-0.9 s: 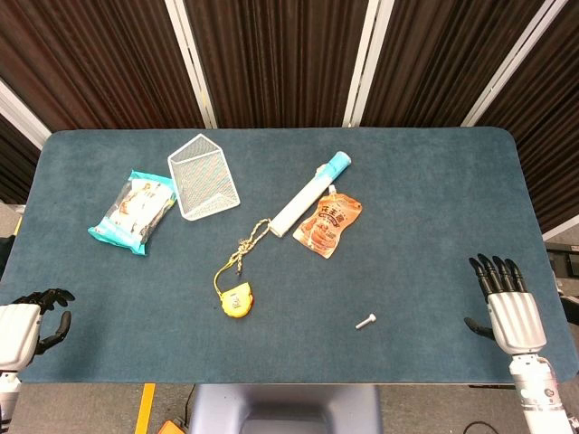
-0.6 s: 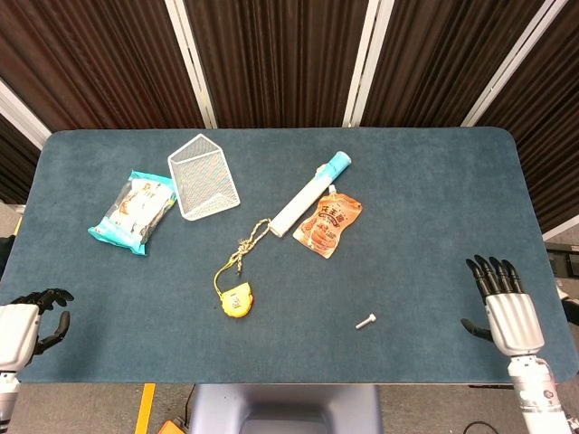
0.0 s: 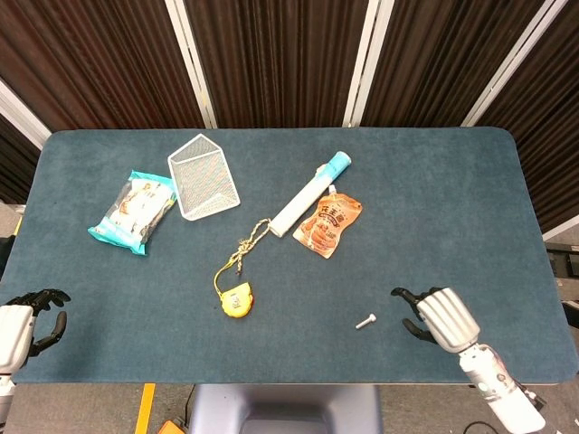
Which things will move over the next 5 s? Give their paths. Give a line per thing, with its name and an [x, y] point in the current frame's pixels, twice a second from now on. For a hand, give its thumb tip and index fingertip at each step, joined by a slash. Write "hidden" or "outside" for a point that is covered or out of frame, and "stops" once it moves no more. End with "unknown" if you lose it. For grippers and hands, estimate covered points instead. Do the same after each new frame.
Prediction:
right robot hand: [404, 321]/[392, 293] [380, 324]/[364, 301] [369, 331]/[354, 313] [366, 335]/[355, 321] [365, 334]/[355, 322] [363, 330]/[358, 323] [363, 329]/[359, 324] [364, 327]/[360, 322] [367, 323]/[363, 316] [367, 319]/[364, 312] [367, 318]/[364, 311]

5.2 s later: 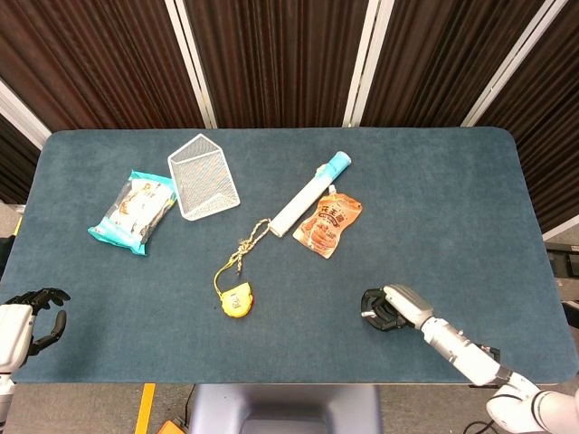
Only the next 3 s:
right robot hand: [368, 318]/[365, 311] [369, 317]/[365, 310] [371, 317]/[366, 310] [374, 317]/[366, 311] [376, 323]/[364, 307] [384, 332]/[365, 296] [394, 337]/[370, 290]

